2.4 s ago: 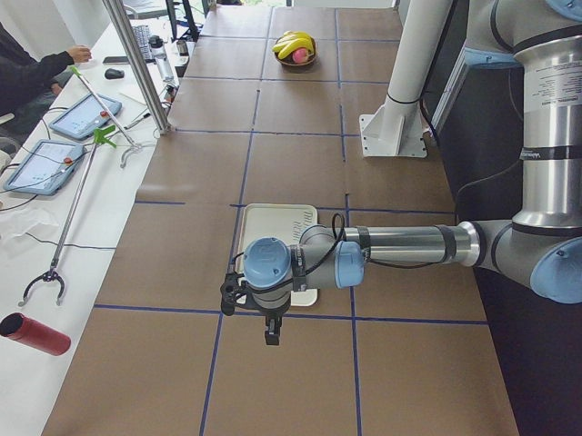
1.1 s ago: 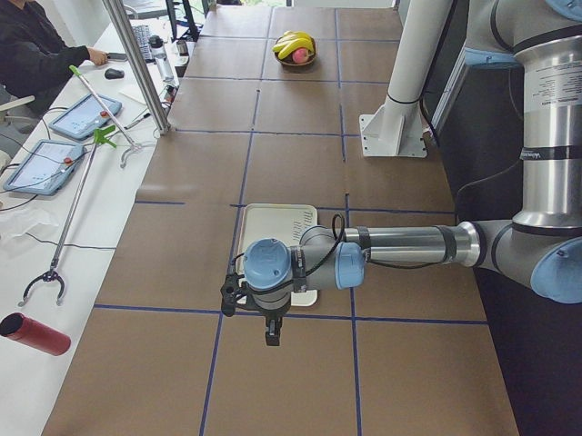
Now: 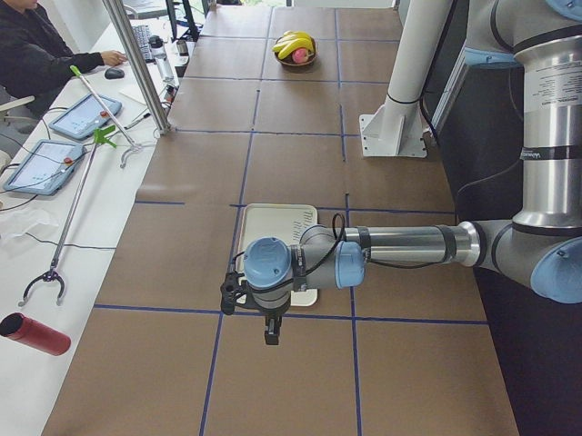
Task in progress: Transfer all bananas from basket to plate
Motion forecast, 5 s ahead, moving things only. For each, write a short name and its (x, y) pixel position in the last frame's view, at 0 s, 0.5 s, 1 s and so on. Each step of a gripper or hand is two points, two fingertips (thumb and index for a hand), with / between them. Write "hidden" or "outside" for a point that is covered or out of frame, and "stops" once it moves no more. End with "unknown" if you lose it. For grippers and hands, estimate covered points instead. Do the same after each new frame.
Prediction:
robot's right gripper: outside outside (294, 11)/(289, 5) (300, 24)/(296, 18) (301, 37)/(298, 31) (302, 43)/(299, 38) (304, 45)/(301, 40) (304, 46)/(301, 41) (304, 46)/(302, 43) (303, 35)/(302, 33) (301, 26)/(300, 24)

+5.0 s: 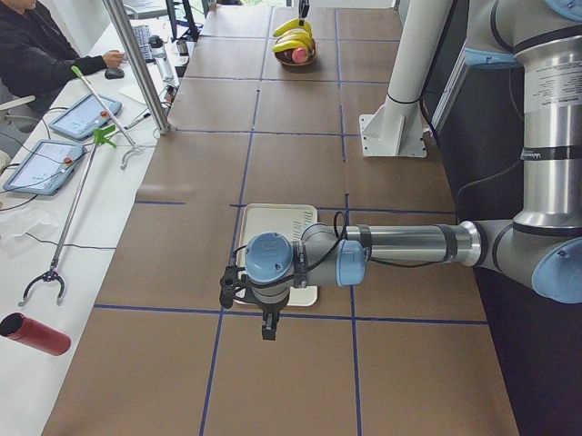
bright yellow banana: (293, 26) (283, 33) (281, 50) (287, 62) (293, 69) (294, 71) (296, 72) (296, 73) (296, 73) (294, 77) (282, 97)
robot's left gripper: (271, 329)/(275, 294) (239, 275)/(250, 245) (237, 203)/(242, 176) (254, 144)/(250, 119) (268, 103)/(259, 79) (281, 91)/(271, 69) (284, 88)/(275, 66) (286, 87)/(277, 65) (286, 81)/(281, 69) (286, 80)/(282, 72) (276, 92)/(272, 84)
robot's right gripper: (302, 26)/(300, 24) (292, 32)/(292, 31) (290, 49)/(291, 49) (295, 64)/(295, 65) (301, 70)/(301, 71) (304, 70)/(304, 72) (304, 70)/(304, 72) (306, 71)/(306, 73) (305, 72)/(305, 74) (306, 67)/(306, 72) (308, 59)/(307, 65)

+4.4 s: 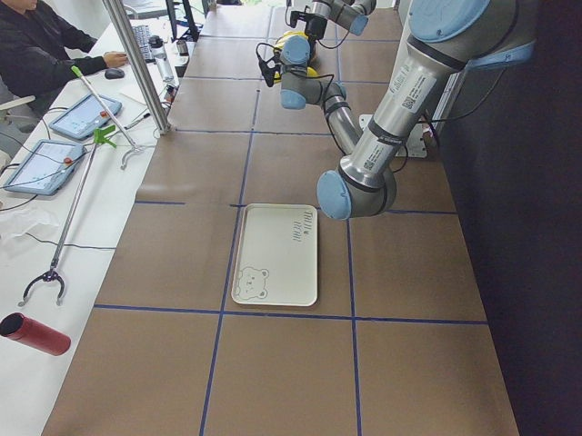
bright yellow banana: (296, 73) (284, 93) (277, 126) (280, 191) (281, 240) (275, 255) (269, 270) (268, 272) stops
robot's left gripper: (286, 80)/(282, 72) (280, 87)/(276, 78) (264, 128)/(261, 120) (268, 200)/(266, 192) (274, 253)/(272, 245) (268, 276)/(266, 268) (259, 275)/(257, 267) (257, 276)/(254, 264) (257, 267)/(253, 246) (258, 211)/(255, 190) (270, 178)/(268, 155)
robot's right gripper: (306, 69)/(305, 73) (307, 61)/(307, 67) (312, 52)/(311, 58) (311, 54)/(311, 59) (309, 54)/(309, 58) (310, 53)/(309, 58) (310, 53)/(309, 57) (310, 53)/(309, 58) (307, 53)/(307, 56) (303, 53)/(303, 51) (301, 40)/(298, 35)

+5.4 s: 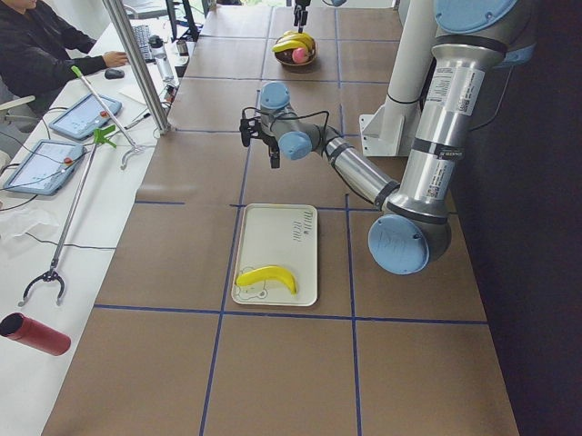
dark yellow banana: (294, 39) (294, 39) (294, 39) (294, 39) (294, 39) (294, 39) (293, 34) (292, 28) (288, 28) (281, 30) (279, 39)
robot's left gripper: (274, 167)/(272, 145) (276, 164)/(273, 143) (276, 165)/(273, 143) (276, 166)/(273, 144) (276, 167)/(273, 145) (276, 167)/(273, 146) (276, 168)/(273, 146) (277, 168)/(273, 146) (277, 168)/(273, 146) (276, 161)/(273, 140) (278, 128)/(273, 106)
robot's right gripper: (301, 34)/(297, 27) (304, 34)/(301, 27) (304, 38)/(302, 32) (305, 40)/(302, 33) (305, 41)/(302, 34) (305, 41)/(303, 35) (305, 40)/(303, 37) (303, 33)/(301, 29) (299, 17)/(298, 15) (291, 18)/(290, 18) (286, 38)/(286, 39)

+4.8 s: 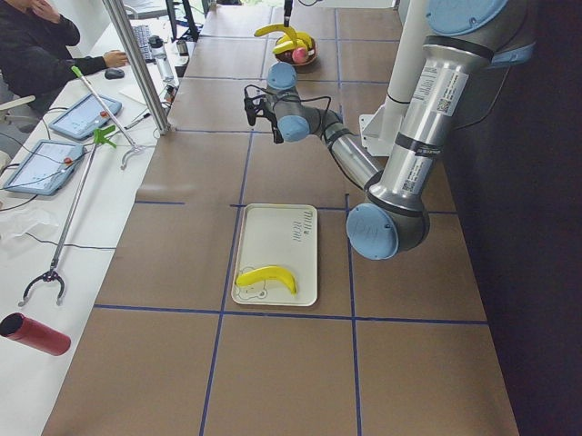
dark yellow banana: (276, 31) (285, 55) (293, 78) (295, 79) (297, 80) (298, 82) (293, 92) (281, 123) (273, 168) (275, 206) (276, 241)
human hand on the left: (33, 8)/(35, 2) (33, 8)/(35, 2) (33, 8)/(35, 3) (45, 17)/(44, 20) outside outside outside outside outside outside outside
robot's left gripper: (277, 139)/(272, 117) (283, 110)/(275, 88) (289, 94)/(282, 71) (289, 91)/(283, 68) (293, 90)/(287, 69) (290, 86)/(287, 78) (287, 90)/(285, 83) (268, 128)/(266, 121) (260, 187)/(258, 181) (266, 232)/(264, 225) (264, 248)/(262, 242)
robot's right gripper: (287, 29)/(287, 29) (292, 61)/(292, 62) (307, 77)/(306, 78) (311, 74)/(310, 76) (313, 74)/(311, 76) (317, 78)/(314, 80) (319, 72)/(315, 76) (315, 66)/(311, 70) (304, 63)/(302, 65) (297, 61)/(297, 61) (296, 61)/(297, 61)

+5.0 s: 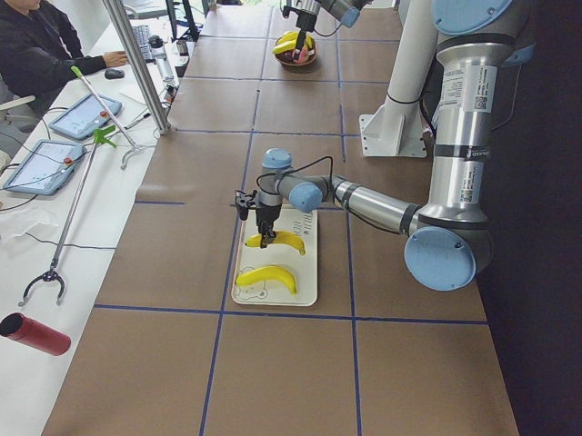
dark yellow banana: (276, 241) (275, 245) (273, 249) stops
greenish yellow banana: (290, 46) (290, 46) (290, 46) (290, 46) (290, 46) (290, 46) (290, 46) (289, 42) (287, 34) (284, 25) (283, 20)
robot's left gripper: (264, 247)/(262, 241) (263, 254)/(261, 247) (261, 251)/(257, 238) (260, 231)/(252, 211) (266, 189)/(260, 168) (273, 174)/(266, 154) (274, 173)/(266, 154) (274, 174)/(267, 154) (274, 173)/(267, 154) (274, 173)/(267, 152) (274, 160)/(268, 140)
robot's right gripper: (296, 61)/(297, 61) (296, 60)/(297, 60) (293, 56)/(294, 55) (293, 46)/(294, 43) (301, 38)/(299, 31) (301, 41)/(300, 34) (300, 46)/(299, 37) (298, 48)/(297, 41) (296, 43)/(296, 40) (293, 21)/(293, 20) (286, 28)/(286, 27)

